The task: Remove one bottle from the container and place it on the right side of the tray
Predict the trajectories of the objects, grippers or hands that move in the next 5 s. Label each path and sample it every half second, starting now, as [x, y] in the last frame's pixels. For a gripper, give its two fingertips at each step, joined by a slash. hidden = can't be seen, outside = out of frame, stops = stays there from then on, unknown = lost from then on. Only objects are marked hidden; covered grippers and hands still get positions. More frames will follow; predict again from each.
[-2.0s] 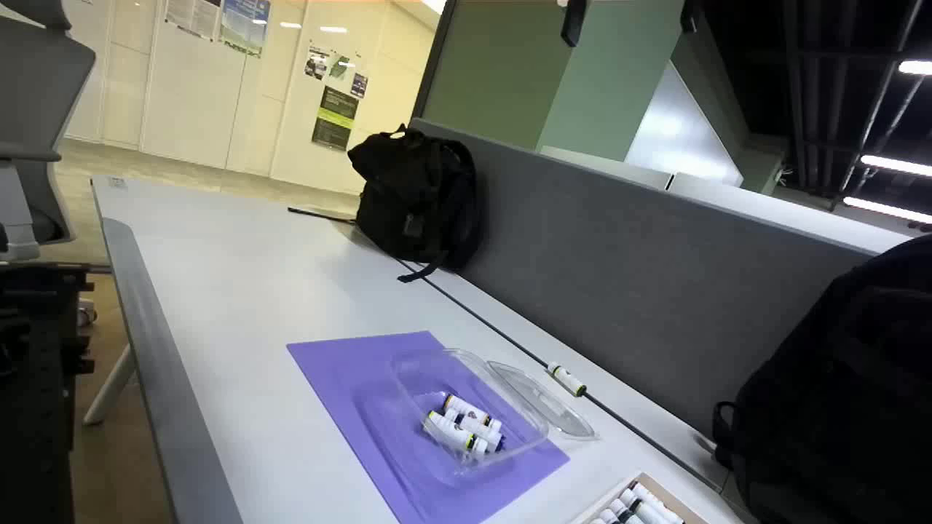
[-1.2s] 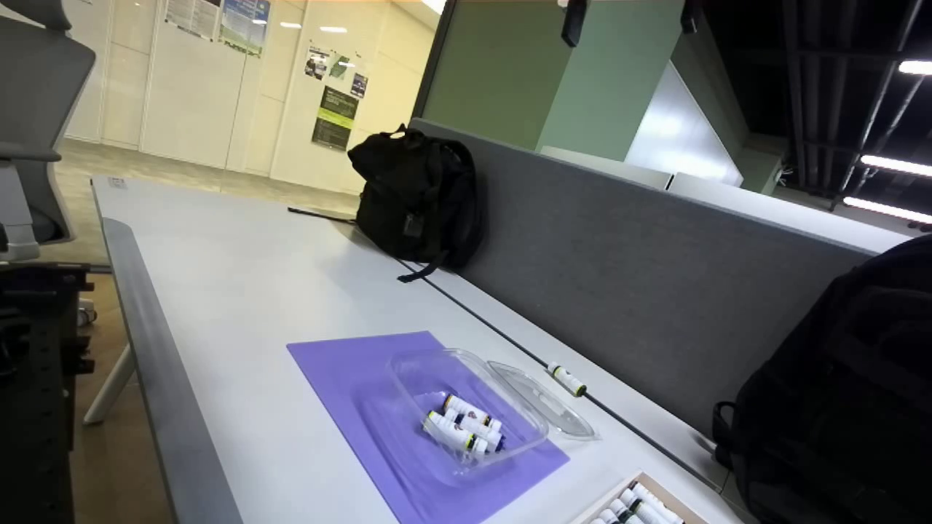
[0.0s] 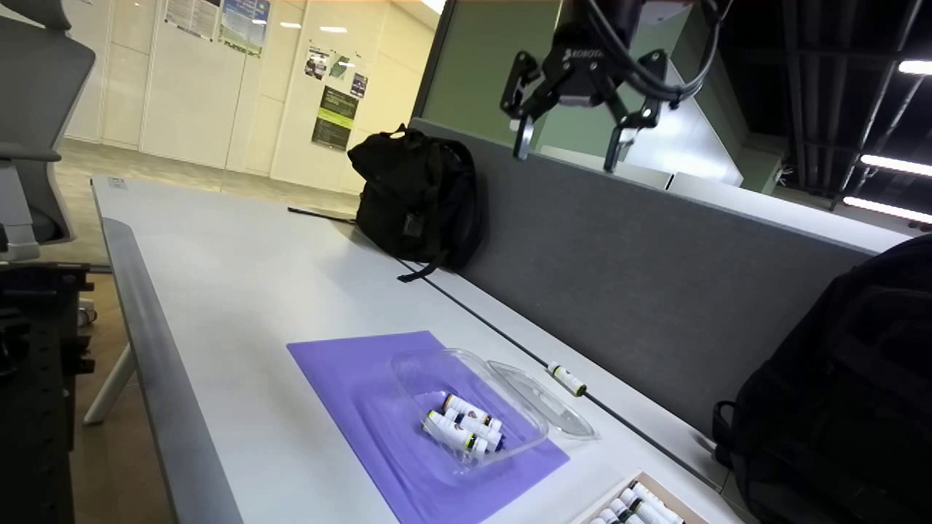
gripper: [606, 173]/[523, 162] [548, 264]/[473, 245] [553, 261]/[477, 243] [538, 294]/[466, 277] [500, 370]/[430, 350] [502, 404]/[434, 384] [500, 405]/[432, 384] [489, 409]/[423, 397] [481, 406]/[420, 407] [477, 417]/[441, 421] [471, 414]/[468, 414]

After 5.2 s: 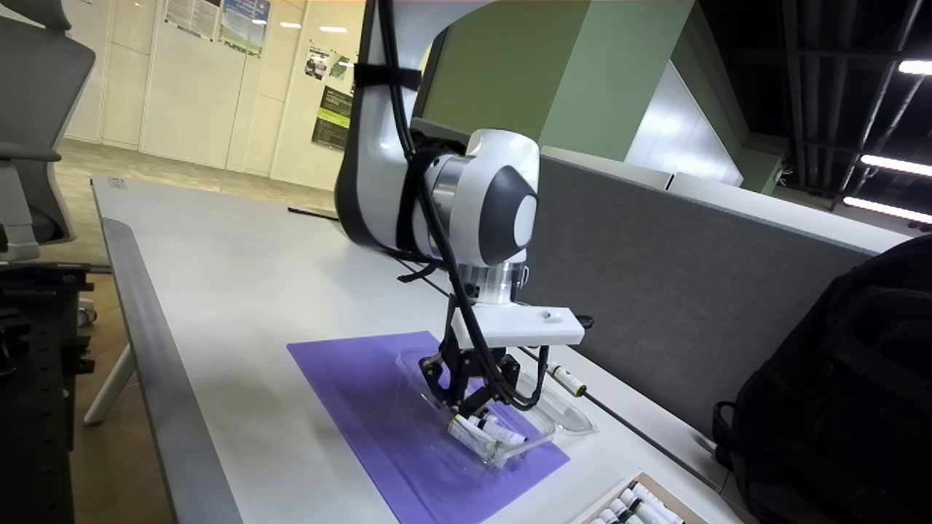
white bottle with brown band: [470, 409] [469, 406] [467, 400] [461, 399] [457, 399] [456, 399] [445, 400] [454, 405] [478, 389] [509, 359] [640, 420]
clear plastic container with lid: [489, 403] [488, 405] [485, 405] [476, 402] [472, 402] [471, 402] [465, 402] [466, 402] [472, 401] stops
white bottle with yellow band: [476, 440] [480, 440] [481, 435] [462, 434] [460, 432] [459, 433] [450, 441] [448, 443] [448, 438] [453, 429] [452, 427]
white bottle with dark blue band: [498, 432] [501, 432] [499, 429] [478, 428] [478, 428] [477, 428] [467, 429] [466, 430] [468, 431] [472, 427] [473, 423]
gripper: [462, 424]/[462, 424] [466, 424]/[448, 426] [475, 405]/[425, 411] [473, 388]/[414, 398] [475, 402]/[415, 413] [474, 404]/[414, 414] [459, 415]/[404, 412] [460, 418]/[437, 417] [479, 398]/[459, 396] [514, 365]/[493, 362] [710, 453]/[682, 458]

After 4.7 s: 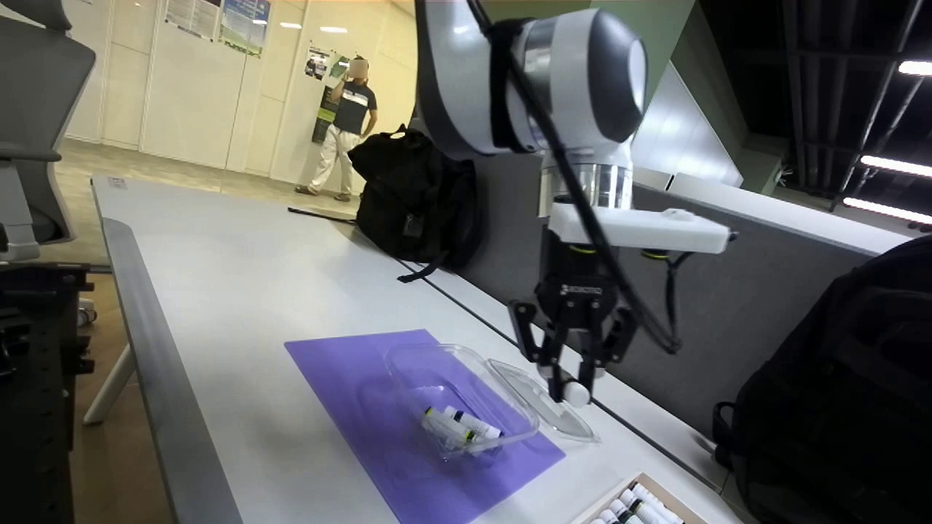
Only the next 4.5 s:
white bottle with brown band: [565, 386] [695, 445] [677, 438] [682, 469] [687, 499] [690, 520] hidden hidden hidden hidden
gripper: [578, 397]/[554, 398] [723, 462]/[695, 468] [707, 456]/[681, 462] [734, 512]/outside outside outside outside outside outside outside

